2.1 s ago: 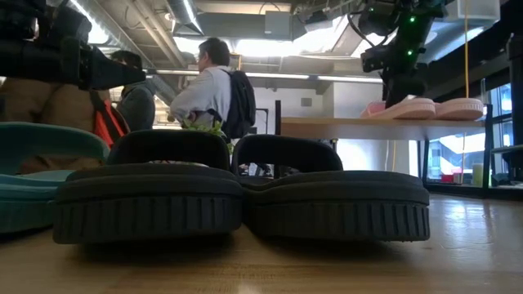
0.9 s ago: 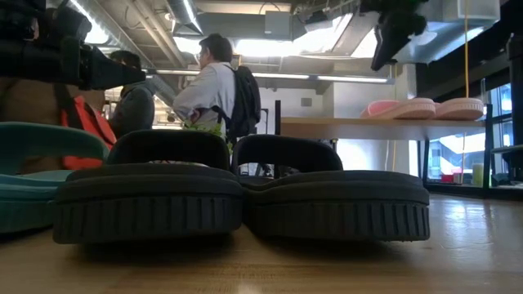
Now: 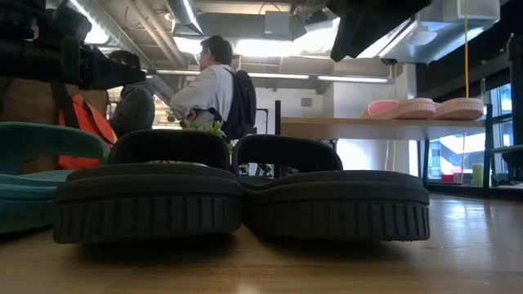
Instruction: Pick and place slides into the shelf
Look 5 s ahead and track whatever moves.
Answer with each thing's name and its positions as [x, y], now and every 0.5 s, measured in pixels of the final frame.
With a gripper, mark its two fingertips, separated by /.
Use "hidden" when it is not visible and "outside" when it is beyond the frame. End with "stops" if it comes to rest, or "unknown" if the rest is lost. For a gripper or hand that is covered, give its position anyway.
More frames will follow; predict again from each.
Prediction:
black slide sandal: [328, 193] [328, 193] [327, 191] [325, 189] [325, 190] [325, 190] [324, 184] [369, 65] [434, 51] [454, 82] [461, 117]
black slide sandal: [151, 190] [151, 190] [154, 190] [160, 190] [163, 190] [163, 190] [163, 190] [146, 191] stops
robot's right gripper: [349, 55]/[335, 59] [321, 97]/[307, 90] [293, 154]/[287, 138] [280, 167]/[278, 153] [271, 163]/[269, 149] [271, 161]/[270, 151] [270, 154]/[270, 153] [311, 48]/[310, 48] [414, 16]/[413, 16] [435, 92]/[435, 91] [436, 133]/[436, 132]

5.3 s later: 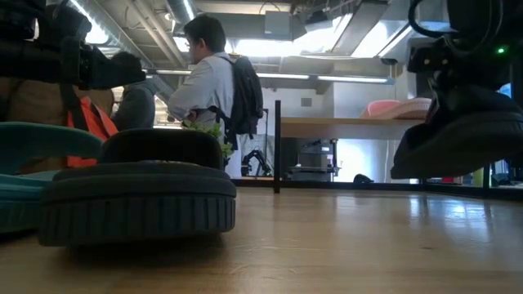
black slide sandal: [466, 139] [461, 142] [453, 145] [444, 149] [440, 162] [440, 174] [439, 181] [437, 182] stops
robot's right gripper: [425, 134]/[425, 133] [421, 137]/[421, 136] [417, 135]/[416, 134] [407, 137]/[406, 136] [409, 159]/[408, 158] [410, 164]/[409, 163] [415, 171]/[413, 168] [419, 175]/[411, 167] [414, 174]/[404, 165] [423, 170]/[414, 162] [418, 148]/[410, 141]

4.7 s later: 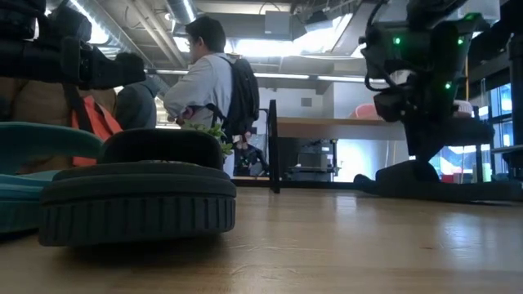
black slide sandal: [435, 185] [435, 185] [435, 185] [435, 185] [440, 185] [440, 185] [440, 185] [440, 185] [441, 185] [449, 185] [456, 185]
robot's right gripper: [421, 164]/[412, 156] [408, 142]/[403, 138] [378, 163]/[381, 161] [387, 181]/[394, 177] [383, 172]/[389, 165] [377, 169]/[381, 165] [423, 147]/[431, 143] [465, 161]/[469, 159] [503, 171]/[503, 171] [495, 186]/[495, 186] [484, 184]/[484, 184]

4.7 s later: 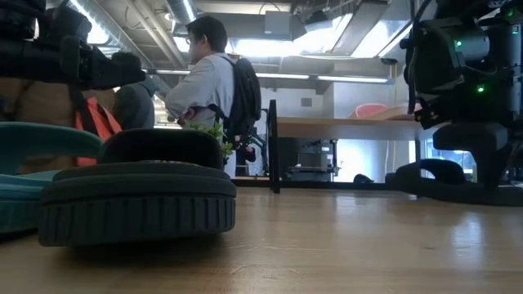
black slide sandal: [454, 185] [457, 185] [457, 185] [457, 185] [457, 185] [458, 185] [459, 185] [461, 184] [449, 183] [444, 182] [441, 182]
robot's right gripper: [491, 188]/[491, 188] [476, 178]/[477, 178] [474, 179]/[478, 175] [479, 185]/[485, 177] [483, 186]/[485, 181] [483, 194]/[484, 188] [476, 192]/[476, 192] [481, 185]/[481, 184] [464, 183]/[464, 183] [462, 183]/[462, 183] [459, 184]/[459, 184]

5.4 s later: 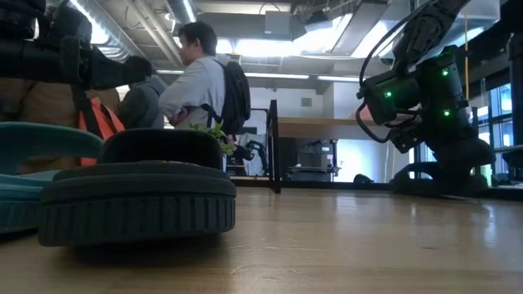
black slide sandal: [142, 191] [142, 191] [142, 191] [142, 191] [142, 191] [142, 191] [142, 191] [142, 191] [145, 191] [178, 184] [253, 131]
robot's right gripper: [463, 184]/[462, 183] [466, 186]/[463, 180] [470, 184]/[467, 177] [435, 162]/[434, 157] [335, 118]/[335, 119] [300, 104]/[297, 105] [280, 106]/[279, 109] [246, 80]/[246, 87] [205, 159]/[211, 134] [188, 170]/[196, 152] [212, 149]/[213, 148]

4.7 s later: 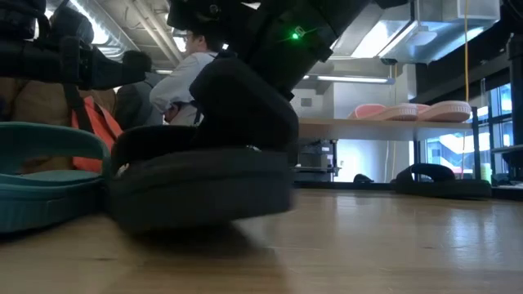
black slide sandal: [198, 180] [290, 98] [400, 54] [430, 118] [446, 170] [443, 184] [441, 184] [436, 184] stops
robot's right gripper: [190, 165]/[195, 155] [244, 124]/[244, 123] [362, 71]/[362, 71] [408, 115]/[408, 115] [432, 162]/[432, 162] [421, 171]/[421, 170] [420, 174]/[421, 168] [414, 171]/[416, 162] [413, 167]/[416, 157] [426, 167]/[430, 156] [430, 171]/[435, 161]

